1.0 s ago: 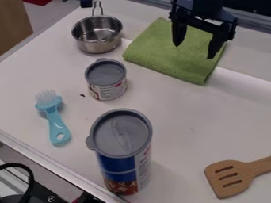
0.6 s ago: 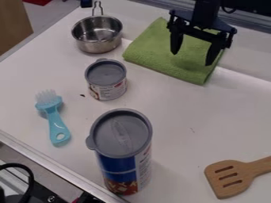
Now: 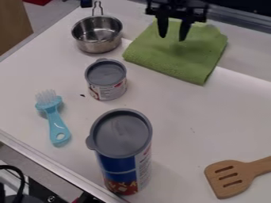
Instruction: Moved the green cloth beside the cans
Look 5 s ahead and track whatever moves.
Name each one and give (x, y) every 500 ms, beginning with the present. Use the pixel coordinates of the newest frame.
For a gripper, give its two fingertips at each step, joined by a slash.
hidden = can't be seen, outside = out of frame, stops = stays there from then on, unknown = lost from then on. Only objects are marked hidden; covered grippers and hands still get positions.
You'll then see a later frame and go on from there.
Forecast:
green cloth: (177, 50) (177, 50) (178, 52) (179, 55) (180, 58) (205, 79) (216, 95) (215, 107) (212, 111) (209, 112) (209, 112)
black robot gripper: (163, 37)/(181, 41) (179, 40)/(185, 41) (175, 47)/(181, 48) (175, 55)/(181, 56) (175, 62)/(181, 63) (202, 84)/(208, 84) (214, 101)/(220, 100) (216, 114)/(221, 111) (213, 118)/(218, 115) (210, 115)/(217, 111) (210, 90)/(230, 79)

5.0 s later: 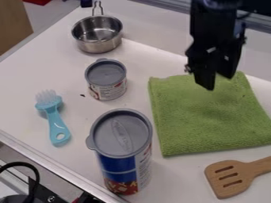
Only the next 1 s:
black robot gripper: (210, 90)/(230, 79) (192, 69)/(226, 58) (186, 54)/(223, 58)

